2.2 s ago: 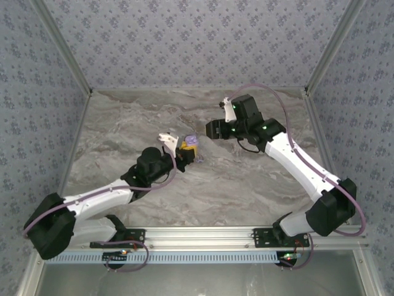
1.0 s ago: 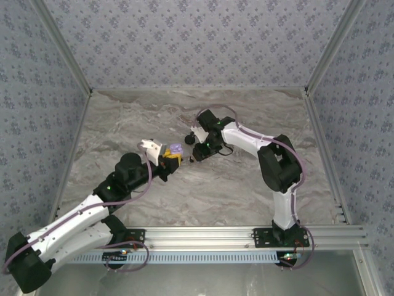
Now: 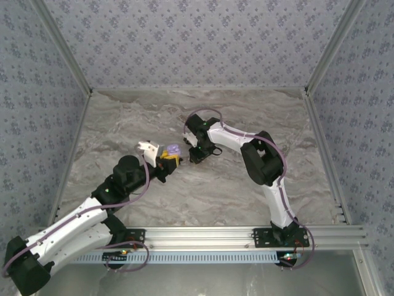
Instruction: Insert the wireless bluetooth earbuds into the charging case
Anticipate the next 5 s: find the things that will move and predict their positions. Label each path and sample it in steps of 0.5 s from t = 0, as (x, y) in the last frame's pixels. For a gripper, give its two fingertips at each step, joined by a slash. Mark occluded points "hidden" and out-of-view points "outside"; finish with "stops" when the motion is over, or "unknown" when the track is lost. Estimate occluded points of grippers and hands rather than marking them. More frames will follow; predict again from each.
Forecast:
purple charging case: (173, 151) (173, 152) (173, 152) (173, 152) (173, 152) (174, 153) (177, 156) (180, 159) (182, 160) (185, 157) (192, 151)
robot's left gripper: (173, 154)/(177, 156) (173, 155)/(177, 158) (173, 156)/(177, 158) (173, 156)/(177, 158) (173, 156)/(177, 158) (173, 156)/(177, 158) (178, 161)/(181, 163) (179, 163)/(183, 165) (182, 162)/(186, 164) (185, 159)/(188, 161) (192, 154)/(195, 156)
robot's right gripper: (197, 161)/(202, 157) (205, 158)/(208, 156) (211, 157)/(217, 156) (212, 158)/(217, 156) (212, 158)/(216, 156) (213, 157)/(216, 156) (214, 160)/(217, 159) (217, 157)/(220, 156) (216, 151)/(219, 151) (212, 146)/(215, 145) (204, 132)/(207, 131)

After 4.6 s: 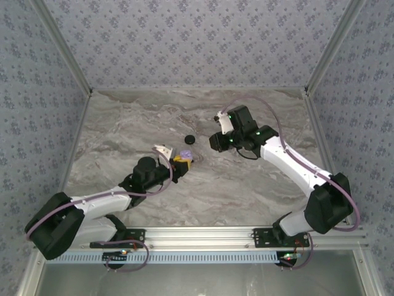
purple charging case: (186, 157) (193, 149) (196, 144) (199, 139) stops
robot's left gripper: (186, 159)/(189, 161) (194, 152)/(197, 153) (200, 146)/(203, 147) (202, 142)/(205, 144) (202, 141)/(205, 143) (203, 141)/(206, 143) (204, 140)/(207, 141) (204, 140)/(206, 141) (204, 140)/(207, 141) (205, 141)/(208, 143) (204, 143)/(207, 145)
robot's right gripper: (211, 143)/(214, 142) (203, 131)/(206, 129) (198, 131)/(201, 130) (197, 131)/(200, 129) (197, 131)/(200, 129) (197, 132)/(200, 130) (197, 132)/(200, 130) (200, 132)/(203, 131) (199, 136)/(203, 134) (197, 138)/(205, 134) (202, 139)/(211, 133)

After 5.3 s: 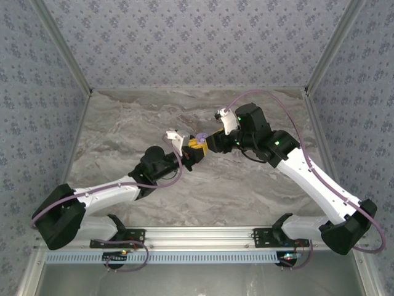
purple charging case: (201, 139) (202, 140) (202, 140) (204, 143) (206, 145) (208, 147) (210, 148) (207, 146) (202, 141) (195, 130) hidden
robot's left gripper: (203, 143)/(206, 145) (203, 143)/(206, 146) (204, 144)/(206, 146) (204, 146)/(207, 149) (209, 151)/(212, 154) (211, 150)/(213, 154) (211, 149)/(213, 152) (209, 148)/(211, 151) (201, 142)/(204, 143) (195, 134)/(198, 134) (192, 126)/(196, 125)
robot's right gripper: (206, 140)/(212, 137) (206, 142)/(210, 140) (205, 144)/(209, 142) (207, 141)/(212, 139) (219, 138)/(222, 137) (215, 140)/(217, 139) (215, 142)/(217, 142) (218, 141)/(221, 140) (221, 141)/(226, 140) (223, 144)/(229, 143) (226, 149)/(232, 147)

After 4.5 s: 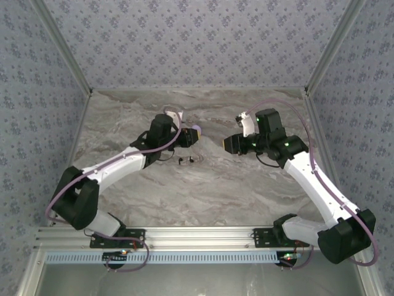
purple charging case: (195, 130) hidden hidden hidden hidden (199, 120) (199, 120) (199, 120) (199, 120) (199, 120) hidden
black charging case: hidden hidden (190, 139) (190, 139) (190, 139) (190, 139) (190, 139) (190, 139) (190, 139) (190, 139) (197, 144)
robot's left gripper: (195, 134)/(198, 134) (192, 127)/(196, 126) (196, 122)/(199, 121) (199, 121)/(202, 121) (197, 122)/(201, 121) (192, 121)/(201, 120) (185, 124)/(195, 124) (182, 130)/(194, 132) (185, 133)/(197, 138) (184, 138)/(193, 141) (191, 142)/(200, 143)
robot's right gripper: (223, 144)/(229, 143) (226, 149)/(232, 147) (227, 150)/(233, 148) (227, 150)/(234, 149) (227, 150)/(234, 149) (228, 151)/(234, 150) (228, 152)/(235, 151) (228, 154)/(235, 153) (228, 156)/(235, 155) (228, 156)/(235, 155) (232, 156)/(239, 155)

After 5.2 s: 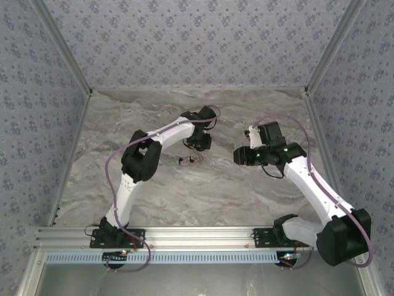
robot's left gripper: (196, 145)/(205, 147) (197, 148)/(210, 149) (193, 132)/(206, 132) (190, 139)/(196, 139) (191, 145)/(195, 144) (193, 147)/(196, 146) (194, 152)/(197, 152) (195, 154)/(197, 154) (190, 146)/(196, 145) (193, 149)/(199, 145) (194, 150)/(201, 147)
robot's right gripper: (235, 157)/(242, 157) (239, 158)/(247, 159) (231, 158)/(239, 160) (215, 156)/(218, 156) (210, 154)/(212, 155) (209, 153)/(210, 153) (209, 150)/(211, 150) (210, 149)/(212, 149) (214, 145)/(219, 146) (209, 144)/(214, 146) (207, 144)/(211, 146)

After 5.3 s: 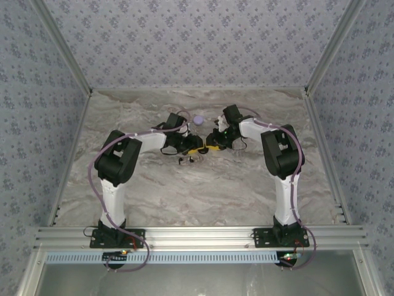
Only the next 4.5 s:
black charging case: (203, 149) (203, 149) (204, 149) (204, 149) (204, 149) (205, 149) (205, 147) (202, 135) (204, 131) (205, 134)
robot's left gripper: (197, 151)/(203, 147) (199, 150)/(205, 147) (200, 150)/(204, 147) (200, 149)/(205, 146) (201, 149)/(205, 146) (202, 149)/(206, 146) (203, 150)/(205, 148) (199, 135)/(201, 134) (202, 130)/(203, 130) (203, 132)/(204, 133)
robot's right gripper: (206, 146)/(210, 147) (206, 146)/(209, 147) (207, 146)/(210, 147) (207, 146)/(211, 148) (207, 146)/(210, 149) (206, 147)/(210, 149) (208, 147)/(212, 150) (219, 137)/(224, 140) (218, 130)/(223, 131) (211, 130)/(216, 129)

